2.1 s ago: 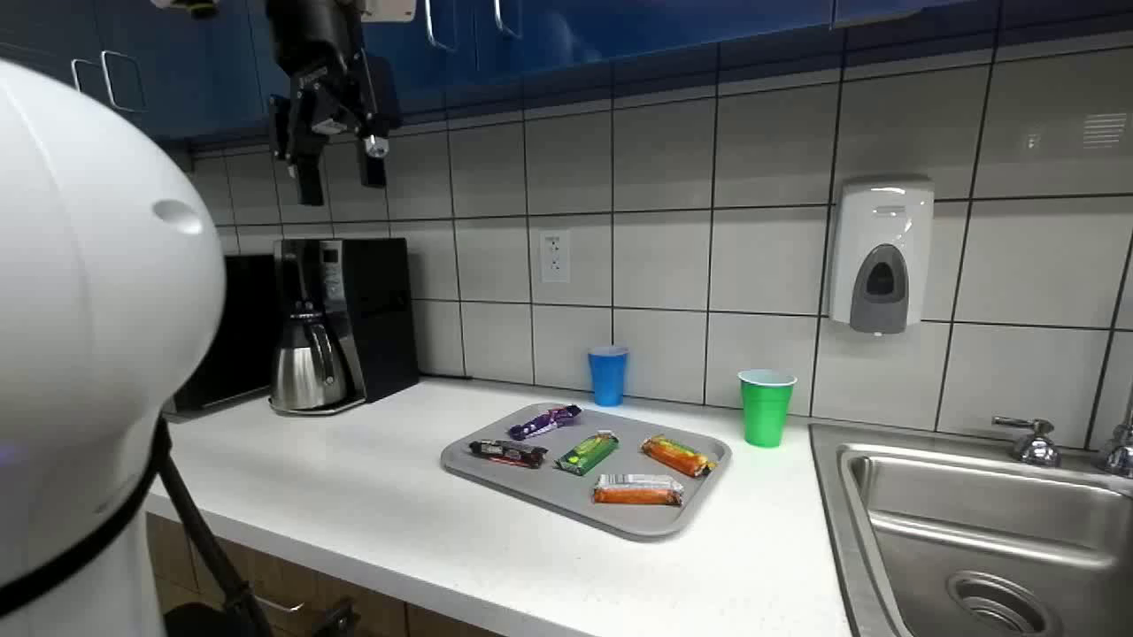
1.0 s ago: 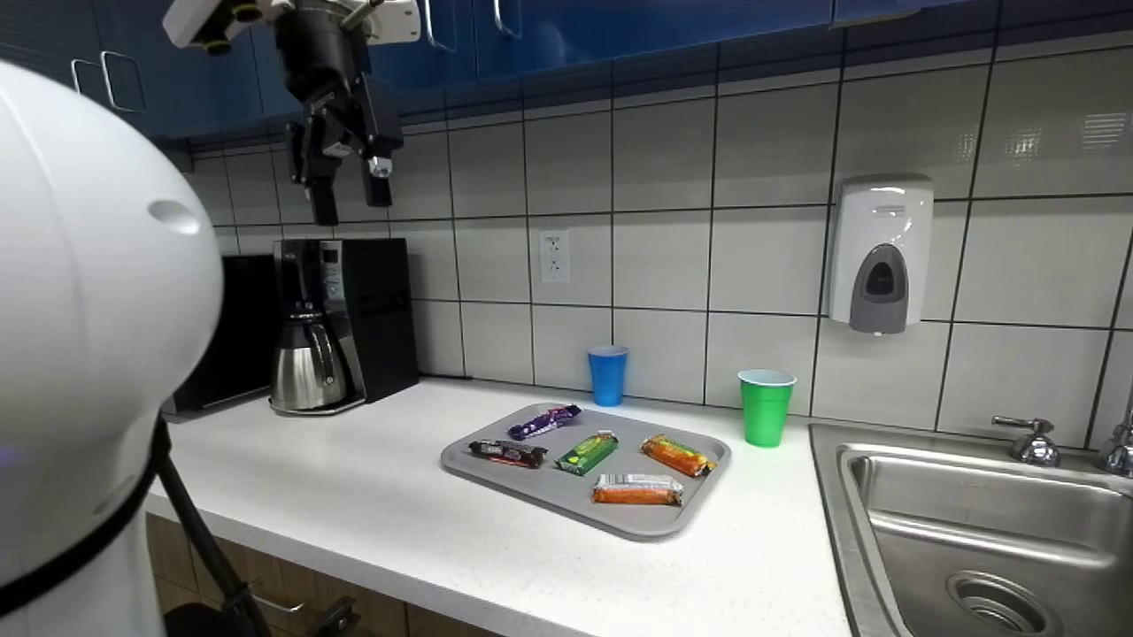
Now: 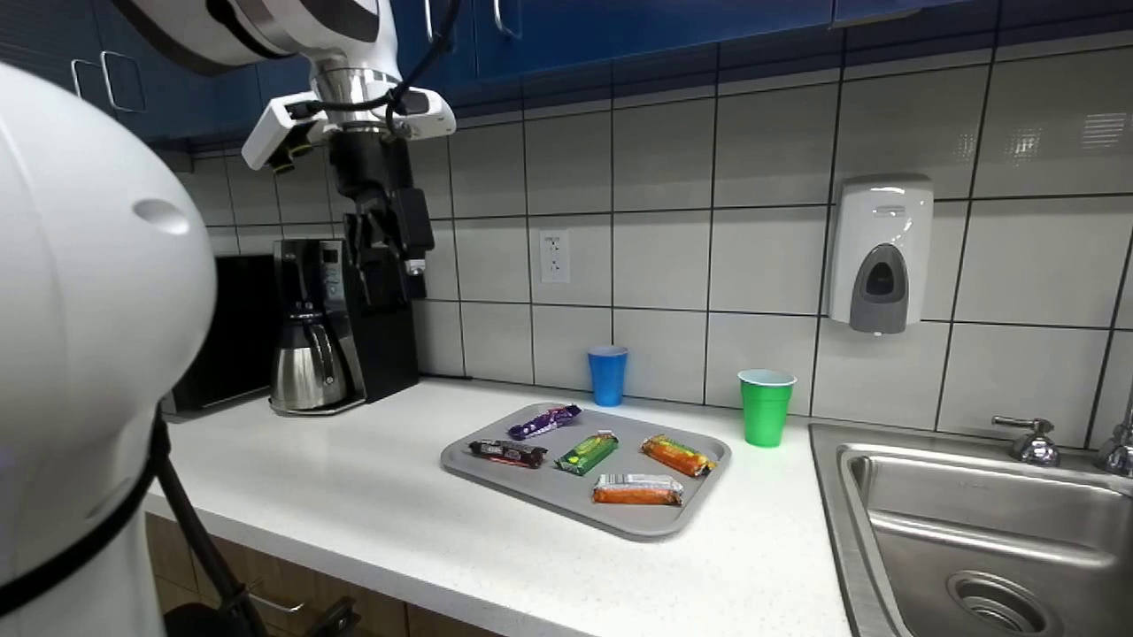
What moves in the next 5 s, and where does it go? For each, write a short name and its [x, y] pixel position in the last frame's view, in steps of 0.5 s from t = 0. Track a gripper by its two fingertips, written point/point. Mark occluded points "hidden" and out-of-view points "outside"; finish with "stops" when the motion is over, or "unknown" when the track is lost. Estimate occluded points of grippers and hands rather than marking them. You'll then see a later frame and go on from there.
gripper: [420, 298]/[380, 303] [449, 333]/[411, 333] [475, 368]/[439, 364] [506, 383]/[473, 377] [521, 391]/[492, 383] [520, 394]/[496, 384] [523, 407]/[504, 397] [535, 416]/[518, 406] [543, 420]/[527, 409] [546, 418]/[531, 409] [548, 426]/[534, 418]

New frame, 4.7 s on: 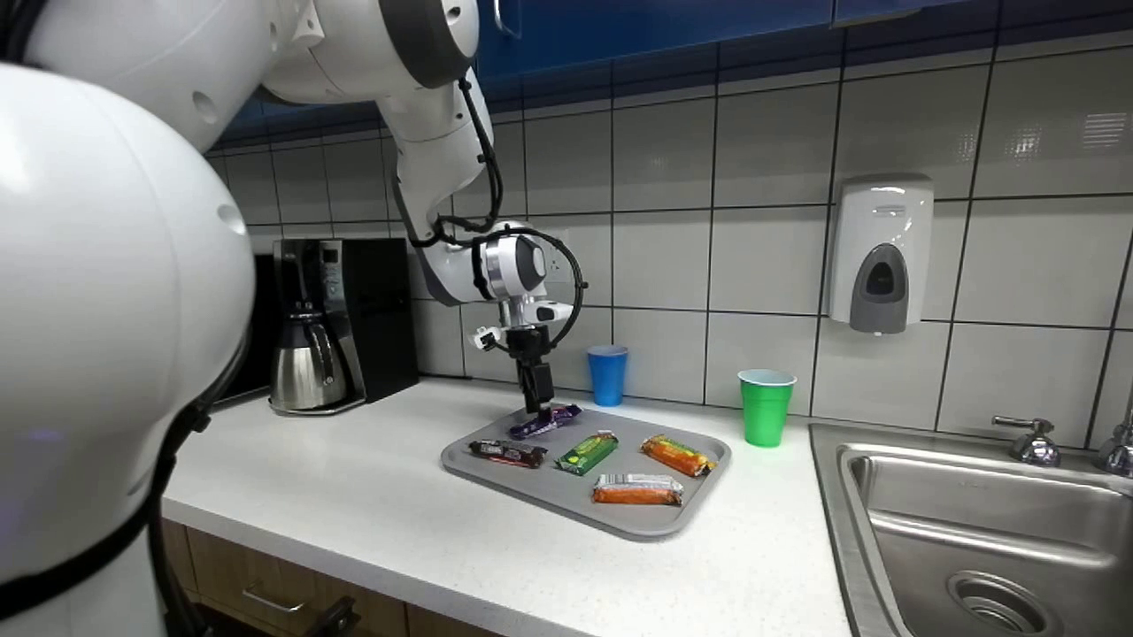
purple snack bar: [544, 421] [544, 421] [544, 421] [544, 421] [545, 410] [532, 396] [509, 391] [492, 390] [486, 394] [484, 400] [481, 406]
gripper: [547, 422]/[532, 413] [550, 428]/[535, 420] [549, 431]/[539, 424] [545, 429]/[541, 427] [545, 418]/[542, 415] [532, 403]/[529, 401] [507, 396]/[504, 394] [489, 399]/[486, 396] [486, 401]/[483, 399] stops

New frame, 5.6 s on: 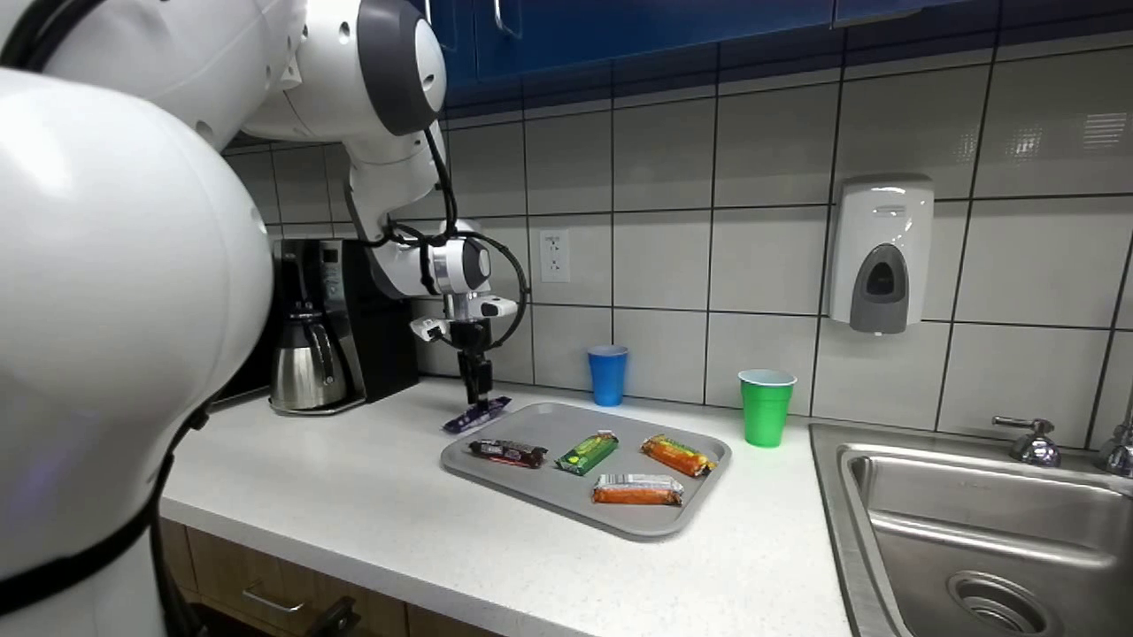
gripper: [484, 410]/[474, 404] [489, 402]/[474, 392] [496, 398]/[481, 389] [498, 396]/[483, 386] [494, 403]/[479, 394] [498, 414]/[486, 403] [496, 427]/[491, 415] [495, 435]/[496, 423] [495, 448]/[498, 435] [504, 450]/[507, 436] [509, 454]/[513, 439]

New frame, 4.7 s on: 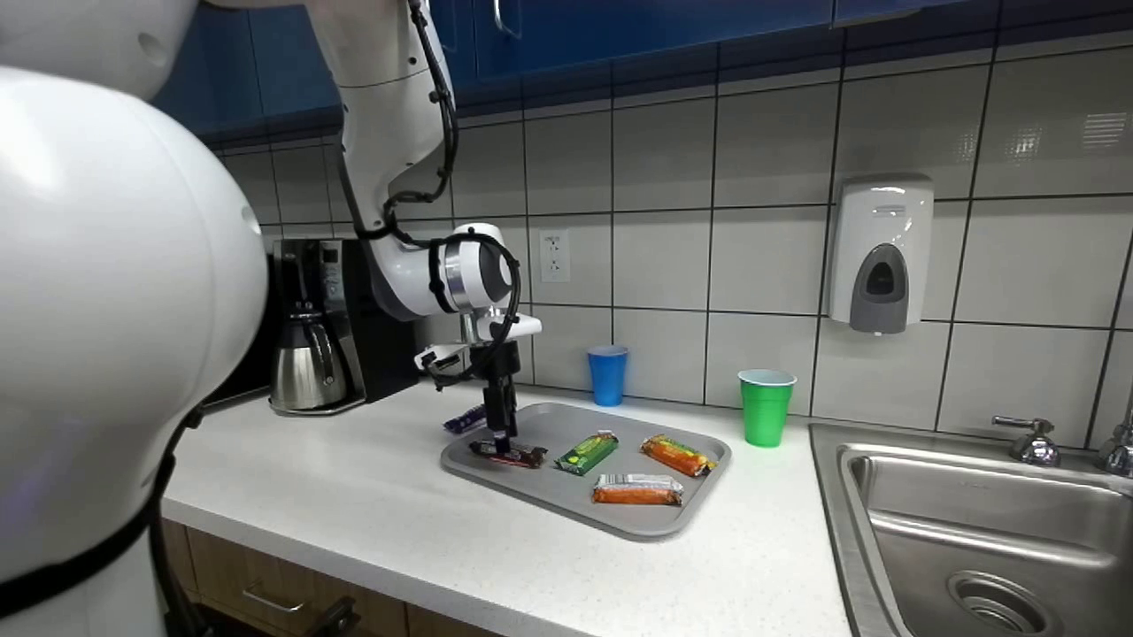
black snack bar: [508, 453] [508, 453] [508, 453] [506, 451] [499, 444] [483, 429] [454, 422] [423, 421] [399, 428] [381, 436] [367, 446]
gripper: [507, 452]/[510, 437] [511, 457]/[514, 440] [513, 462]/[515, 451] [514, 459]/[514, 456] [508, 452]/[508, 448] [491, 439]/[492, 436] [463, 429]/[463, 426] [431, 428]/[432, 425] [405, 437]/[404, 434] [392, 442]/[391, 439] [378, 453]/[377, 450]

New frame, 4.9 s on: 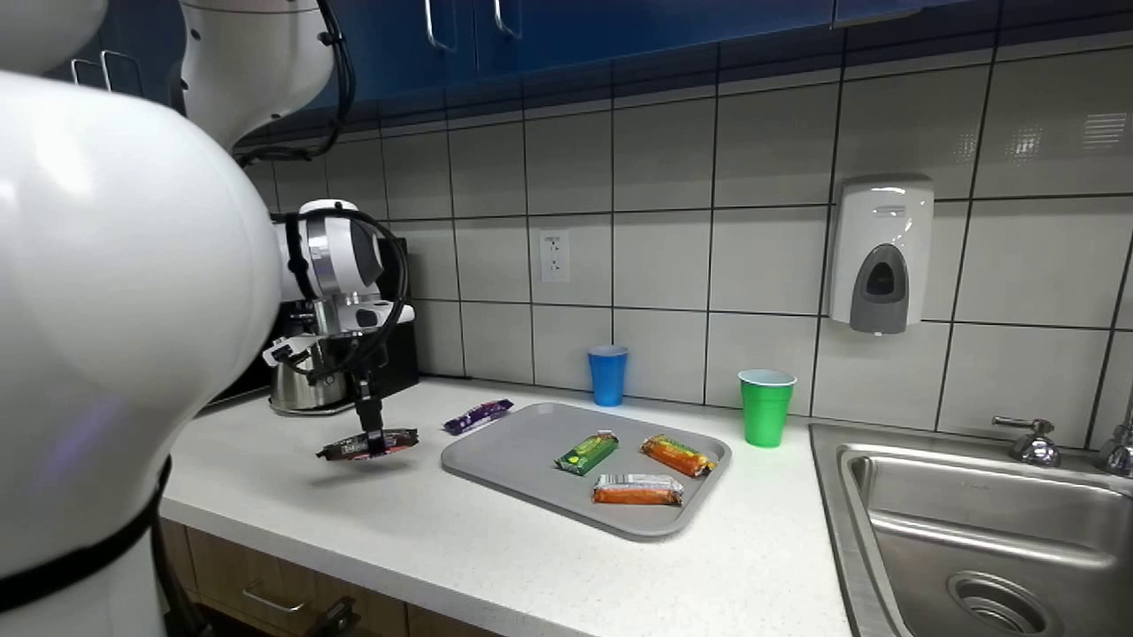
black snack bar: [368, 444] [360, 457] [355, 469] [352, 483] stops
gripper: [380, 451]/[379, 448] [372, 464]/[371, 462] [367, 474]/[366, 471] [364, 481]/[360, 473] [366, 470]/[359, 457] [372, 455]/[365, 442] [396, 444]/[386, 431] [431, 440]/[415, 429] [466, 441]/[443, 431] [498, 439]/[468, 429] [521, 435]/[489, 425]

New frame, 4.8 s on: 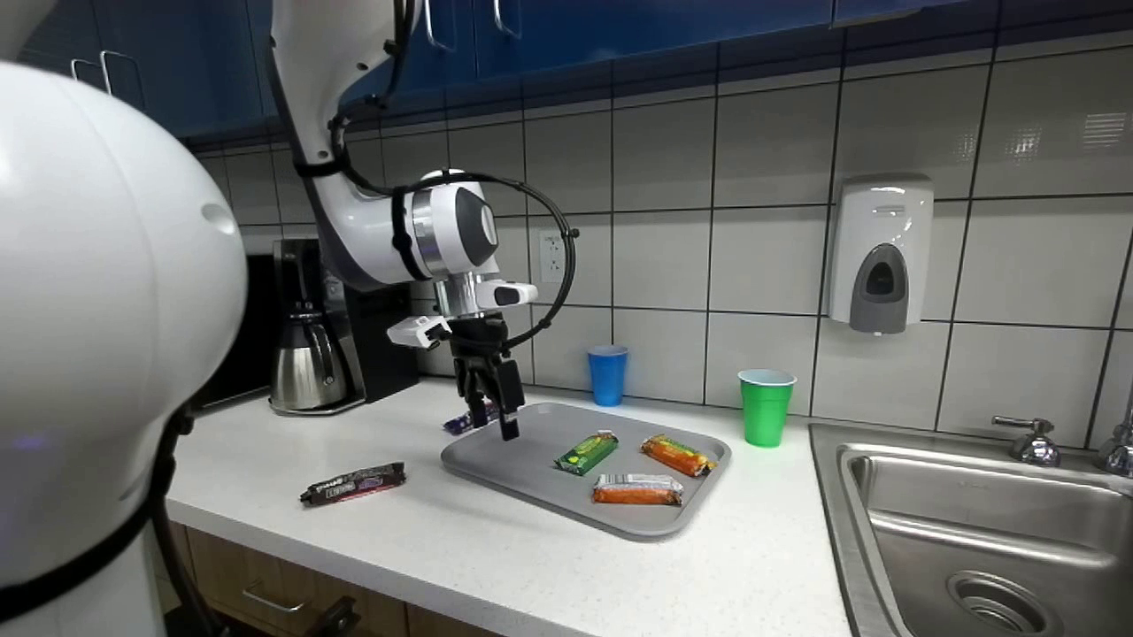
gripper: [512, 437]/[481, 427] [534, 436]/[501, 426] [559, 439]/[526, 428] [584, 442]/[552, 431] [595, 446]/[564, 435] [599, 450]/[567, 438] [603, 449]/[569, 436] [605, 453]/[569, 441] [604, 458]/[571, 446] [596, 460]/[580, 454] [597, 454]/[581, 448]

